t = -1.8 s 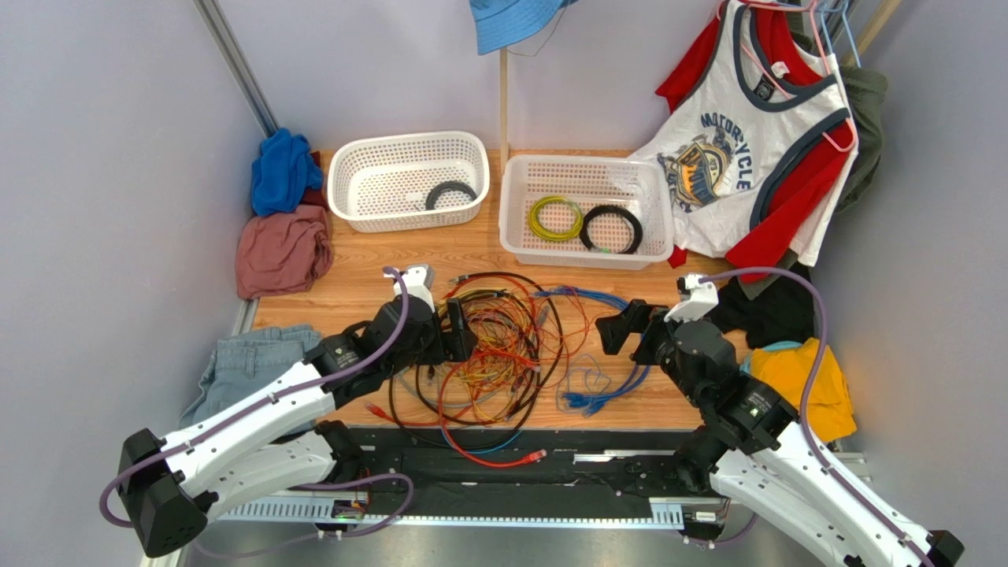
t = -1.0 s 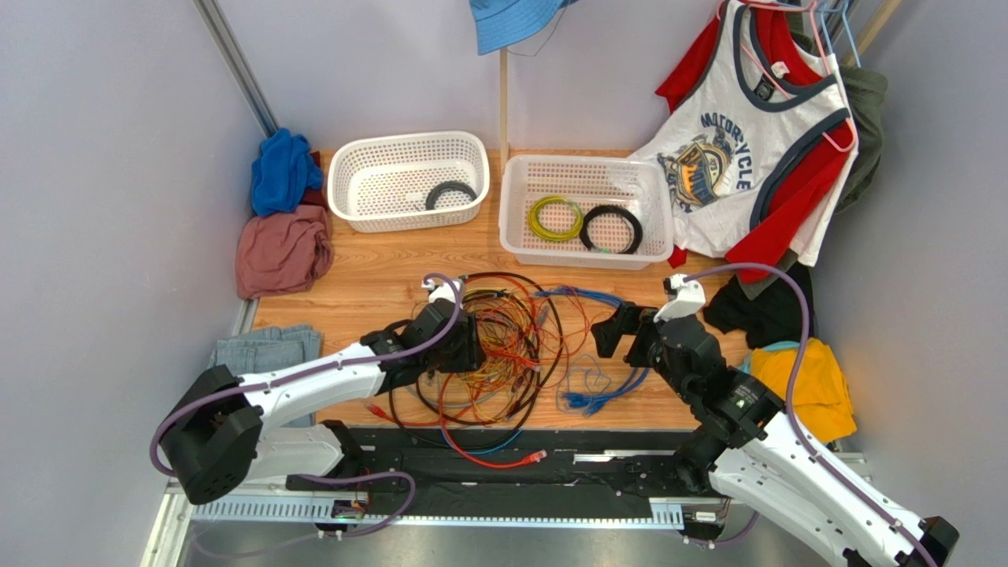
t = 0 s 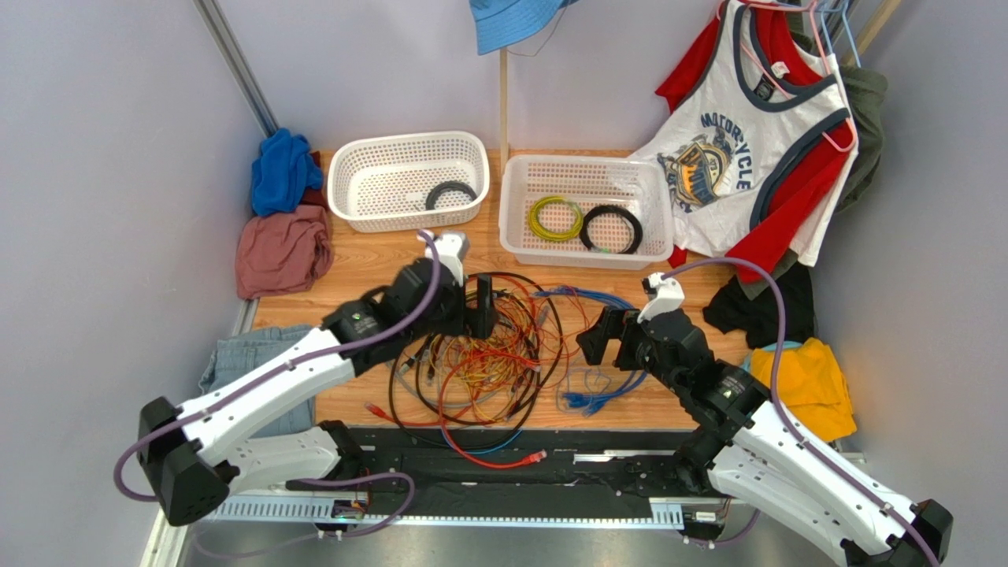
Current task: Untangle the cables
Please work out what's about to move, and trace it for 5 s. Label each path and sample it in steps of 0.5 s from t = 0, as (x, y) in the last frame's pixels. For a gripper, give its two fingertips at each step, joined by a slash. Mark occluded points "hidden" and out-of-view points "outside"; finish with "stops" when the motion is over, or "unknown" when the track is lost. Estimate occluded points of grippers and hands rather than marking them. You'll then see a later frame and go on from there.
thin orange wire: (498, 334) (498, 334) (498, 334) (479, 302) (457, 229) (473, 152) (483, 133) (432, 126) (424, 102) (413, 135) (407, 166)
robot's left gripper: (455, 305)/(496, 313) (469, 335)/(508, 342) (486, 345)/(492, 346) (473, 301)/(473, 301) (429, 186)/(429, 186) (460, 117)/(460, 117) (466, 103)/(466, 103) (410, 89)/(410, 89) (377, 20)/(377, 20) outside (382, 100)/(383, 99)
robot's right gripper: (579, 338)/(619, 337) (578, 340)/(618, 338) (578, 340)/(618, 337) (579, 338)/(620, 335) (578, 340)/(617, 336) (570, 341)/(608, 335) (544, 324)/(579, 315) (575, 329)/(611, 321) (561, 337)/(598, 331) stops

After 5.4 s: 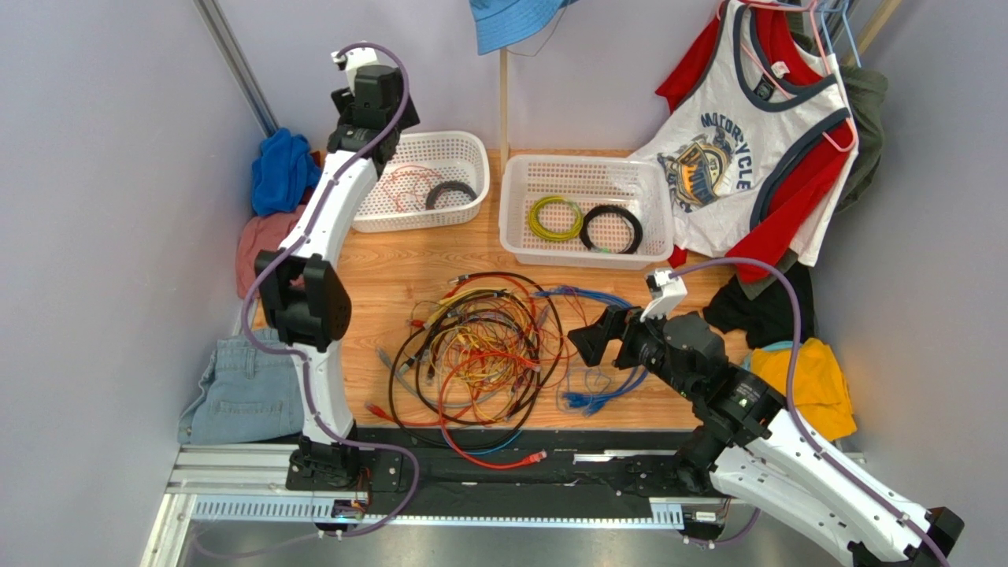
thin red wire: (535, 331) (535, 331) (535, 331) (528, 322) (485, 272) (418, 191) (406, 175) (411, 212) (408, 220) (406, 224) (415, 200)
short red network cable: (480, 408) (480, 408) (480, 408) (480, 408) (480, 408) (480, 408) (480, 408) (480, 408) (479, 387) (477, 361) (477, 361)
long black cable: (477, 353) (477, 353) (477, 353) (477, 353) (477, 353) (477, 353) (477, 353) (477, 353) (483, 352) (490, 351) (498, 357)
robot's left gripper: (366, 121)/(401, 108) (466, 278)/(498, 278) (464, 332)/(499, 329) (486, 332)/(486, 332) (437, 198)/(437, 198) (385, 145)/(385, 145) (375, 131)/(375, 131) (385, 174)/(385, 174) (376, 203)/(376, 203) (376, 190)/(376, 190) (382, 153)/(382, 153)
robot's right gripper: (570, 334)/(607, 328) (574, 337)/(610, 331) (572, 343)/(607, 341) (572, 344)/(607, 342) (574, 343)/(610, 342) (570, 341)/(606, 337) (532, 380)/(567, 366) (498, 394)/(527, 378) (525, 307)/(525, 307) (580, 279)/(580, 279) (544, 323)/(583, 306)

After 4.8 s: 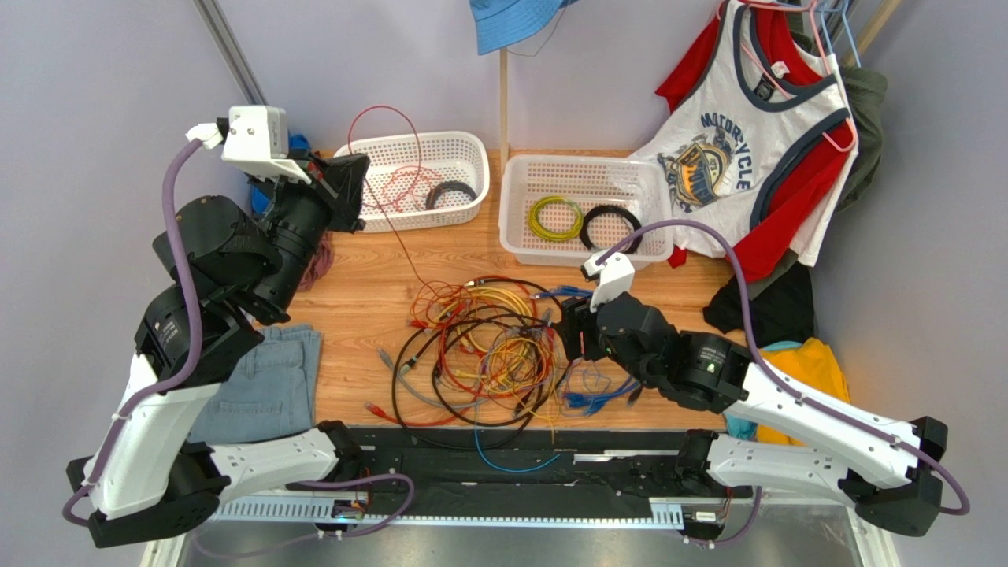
thin red wire: (395, 202) (441, 197) (449, 201) (464, 210) (502, 239) (530, 256) (530, 260) (513, 268) (506, 271) (517, 273) (524, 272)
robot's left gripper: (368, 155)/(368, 155) (416, 152)/(416, 152) (433, 157)/(433, 157) (393, 195)/(393, 195) (389, 256)/(437, 253) (412, 272)/(453, 278) (470, 270)/(497, 305) (504, 269)/(530, 305) (529, 283)/(529, 283) (486, 256)/(512, 279) (478, 261)/(514, 286)
robot's right gripper: (558, 327)/(587, 316) (505, 308)/(540, 286) (440, 308)/(473, 283) (462, 249)/(462, 249) (559, 171)/(559, 171) (559, 215)/(559, 215) (539, 238)/(539, 238) (507, 257)/(507, 257) (499, 259)/(499, 259) (519, 264)/(519, 264) (519, 263)/(519, 263)

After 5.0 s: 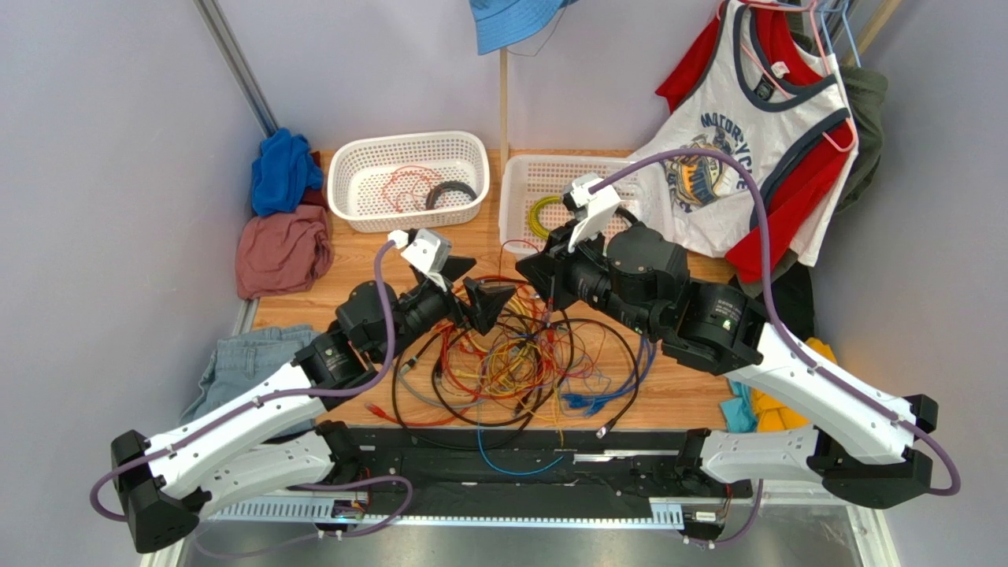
thin red wire: (524, 273) (521, 269) (522, 260) (503, 263) (510, 269) (507, 260) (464, 185) (447, 103) (408, 129) (406, 181) (406, 183)
robot's left gripper: (476, 261)/(513, 286) (471, 269)/(506, 298) (473, 281)/(502, 316) (480, 268)/(516, 292) (490, 250)/(521, 267) (513, 265)/(513, 265) (437, 156)/(437, 156) (408, 20)/(408, 20) (391, 94)/(391, 94) (371, 124)/(410, 110) (420, 249)/(462, 243)
robot's right gripper: (520, 263)/(520, 263) (519, 260)/(519, 260) (518, 247)/(518, 247) (502, 251)/(502, 251) (505, 261)/(505, 261) (506, 274)/(548, 255) (570, 312)/(608, 300) (568, 335)/(603, 323) (552, 346)/(586, 334) (550, 345)/(584, 335) (563, 339)/(597, 332)

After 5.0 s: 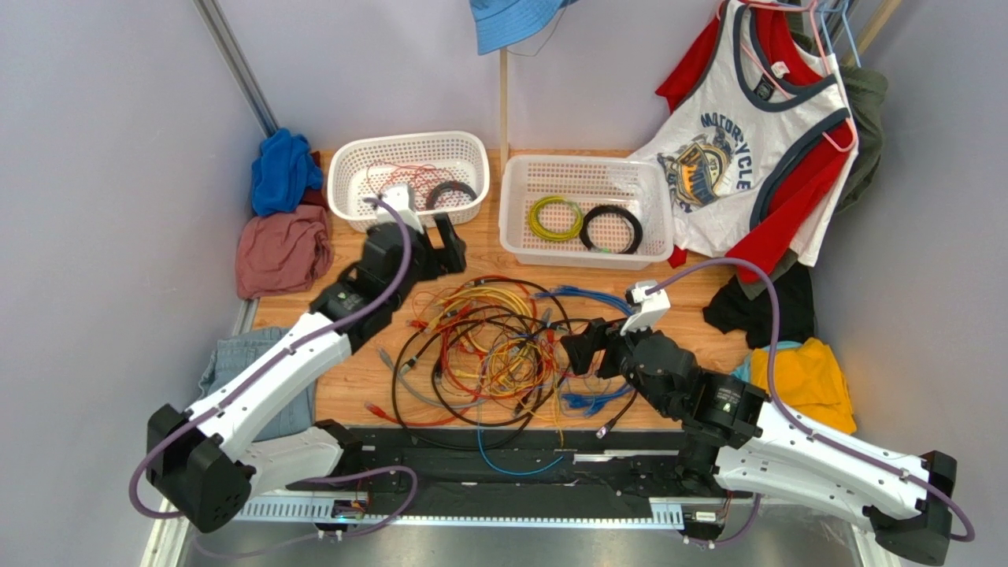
short red network cable: (477, 361) (477, 361) (477, 361) (477, 361) (477, 349) (486, 284) (479, 310) (486, 333) (496, 346) (492, 349) (478, 319)
robot's left gripper: (421, 249)/(462, 243) (443, 332)/(478, 331) (450, 379)/(483, 378) (444, 381)/(474, 377) (459, 362)/(459, 362) (427, 253)/(427, 253) (447, 296)/(447, 296) (453, 301)/(453, 301) (476, 311)/(476, 311) (463, 315)/(463, 315) (447, 314)/(447, 314)
robot's right gripper: (563, 339)/(597, 332) (563, 355)/(595, 349) (564, 362)/(595, 355) (567, 367)/(597, 361) (572, 367)/(602, 361) (570, 364)/(600, 358) (571, 360)/(602, 353) (516, 344)/(545, 329) (469, 324)/(492, 308) (526, 293)/(526, 293) (618, 285)/(618, 285)

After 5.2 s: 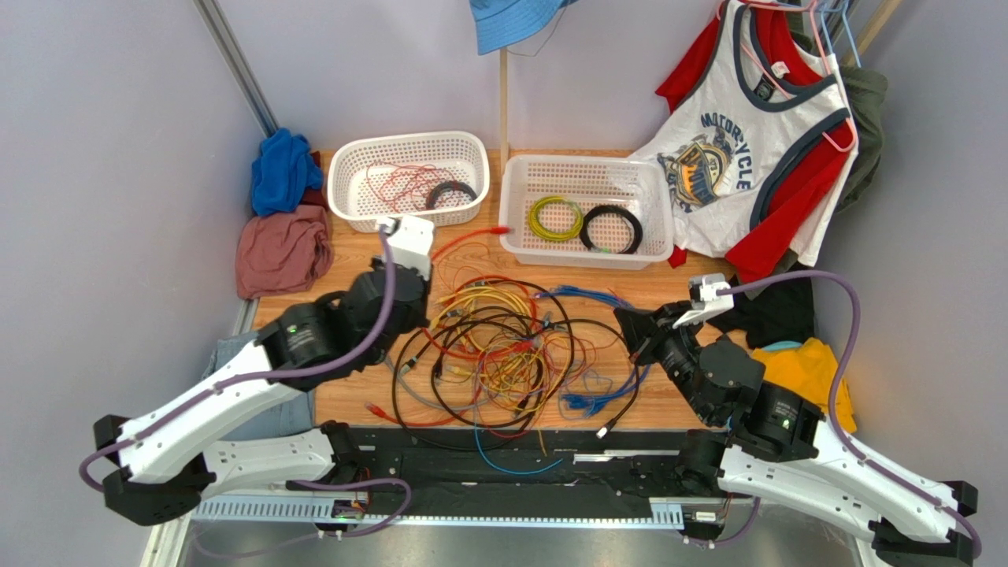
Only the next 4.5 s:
short red network cable: (471, 296) (433, 238) (413, 190) (413, 156) (412, 187) stops
robot's left gripper: (424, 282)/(424, 282) (372, 209)/(372, 209) (358, 185)/(358, 185) (373, 138)/(387, 131) (339, 171)/(376, 146) (417, 299)/(458, 291) (421, 356)/(459, 352) (432, 350)/(469, 346) (425, 361)/(460, 355) (431, 367)/(465, 362)
robot's right gripper: (617, 310)/(617, 310) (579, 346)/(608, 341) (574, 345)/(602, 338) (570, 349)/(597, 340) (570, 347)/(596, 338) (558, 360)/(582, 352) (554, 365)/(577, 359) (536, 373)/(567, 363) (609, 309)/(640, 320) (636, 333)/(638, 333)

